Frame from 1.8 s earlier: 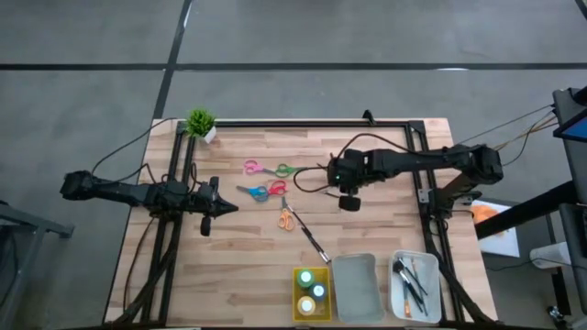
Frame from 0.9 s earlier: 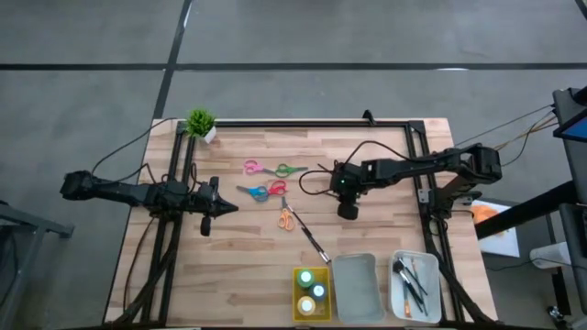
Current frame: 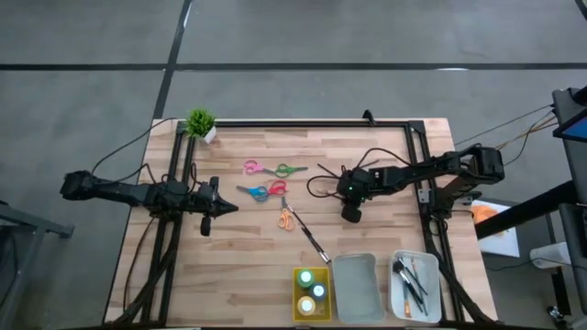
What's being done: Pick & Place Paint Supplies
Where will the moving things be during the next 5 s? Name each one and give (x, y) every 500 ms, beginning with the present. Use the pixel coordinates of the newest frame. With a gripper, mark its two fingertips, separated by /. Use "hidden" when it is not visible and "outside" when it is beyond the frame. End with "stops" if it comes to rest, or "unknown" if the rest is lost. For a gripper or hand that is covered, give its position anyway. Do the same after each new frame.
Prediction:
thin black paintbrush: (344, 198) (344, 198) (346, 196) (364, 204) (384, 226) (404, 251) hidden hidden hidden hidden hidden
robot's right gripper: (343, 200)/(344, 197) (345, 198)/(345, 198) (341, 196)/(341, 196) (361, 203)/(361, 203) (385, 222)/(385, 222) (405, 252)/(405, 252) (419, 281)/(419, 281) (415, 283)/(416, 283) (416, 284)/(416, 283) (413, 282)/(417, 281) (410, 282)/(416, 279)

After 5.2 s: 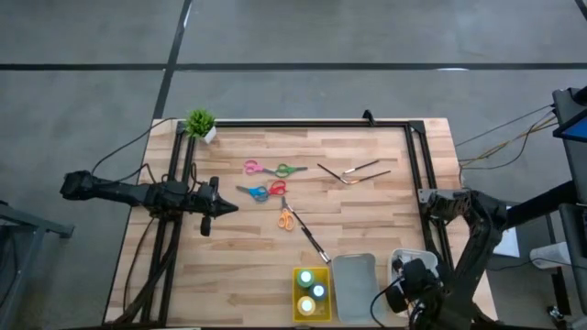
orange scissors: (285, 215) (285, 215) (285, 215) (285, 215) (285, 215) hidden hidden hidden (278, 219) (276, 220) (273, 222)
robot's right gripper: (406, 278)/(413, 275) (392, 242)/(398, 239) (371, 209)/(376, 206) (344, 211)/(347, 206) (322, 207)/(325, 202) (301, 213)/(304, 208) (296, 223)/(299, 219) (297, 224)/(300, 219) (299, 222)/(299, 221) stops

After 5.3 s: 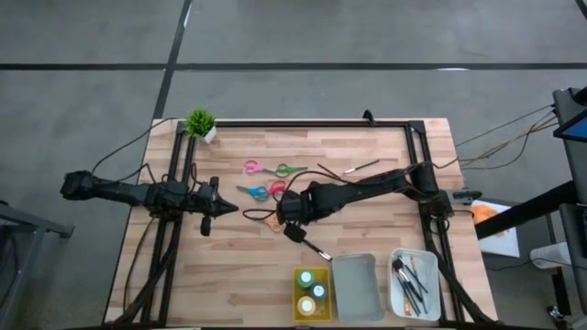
black paintbrush with silver ferrule: hidden hidden (352, 234) (372, 246) (410, 282) (410, 286) hidden hidden hidden hidden hidden
robot's right gripper: (300, 212)/(300, 212) (322, 213)/(323, 213) (354, 235)/(355, 234) (389, 259)/(390, 258) (419, 275)/(419, 275) (418, 279)/(419, 279) (412, 284)/(412, 284) (410, 285)/(411, 285) stops

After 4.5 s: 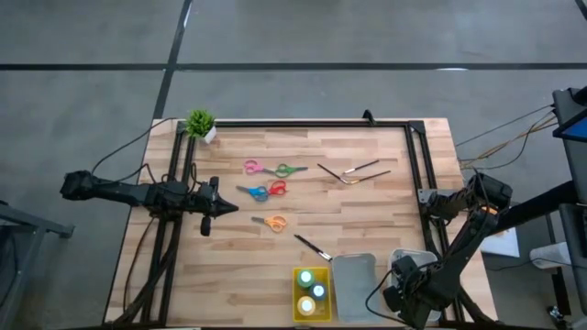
robot's right gripper: (409, 288)/(409, 288) (408, 288)/(408, 288) (408, 288)/(408, 288) (406, 289)/(410, 288) (408, 290)/(414, 286) (402, 265)/(407, 261) (358, 235)/(362, 229) (321, 216)/(324, 210) (305, 225)/(308, 219) (301, 234)/(303, 228) (299, 237)/(301, 231)

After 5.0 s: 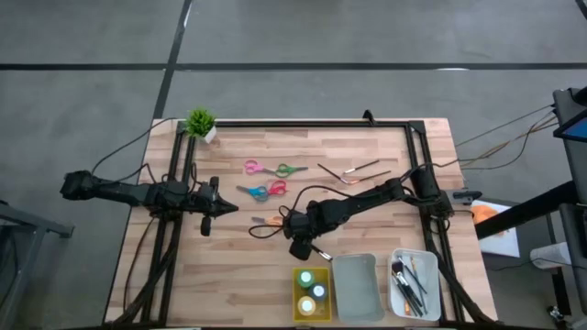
black paintbrush with silver ferrule: (314, 247) (316, 245) (318, 244) (318, 244) (319, 244) (319, 244) (319, 244) (321, 242) (322, 237) (322, 231) (337, 217)
robot's right gripper: (299, 237)/(301, 231) (300, 238)/(303, 233) (305, 231)/(307, 225) (306, 225)/(309, 220) (306, 233)/(310, 229) (308, 234)/(312, 230) (310, 234)/(314, 230) (313, 231)/(314, 230) (313, 231)/(313, 231) (310, 221)/(311, 220) (324, 204)/(324, 204)

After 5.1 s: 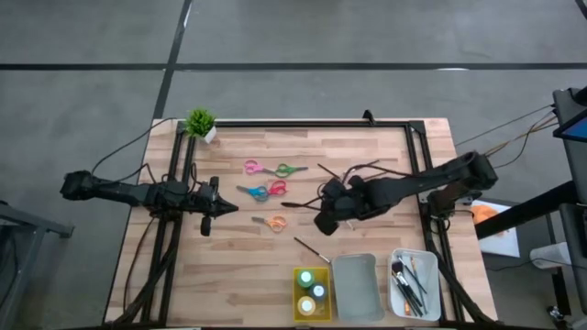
black paintbrush with silver ferrule: (340, 214) (359, 229) hidden hidden hidden hidden hidden hidden hidden (398, 294) (398, 294)
robot's right gripper: (328, 203)/(328, 202) (352, 223)/(352, 223) (381, 252)/(381, 252) (407, 273)/(407, 273) (407, 276)/(407, 275) (405, 274)/(406, 274) (403, 274)/(408, 273) (403, 273)/(408, 271) (378, 241)/(382, 237) (337, 222)/(340, 218) (312, 219)/(314, 214)

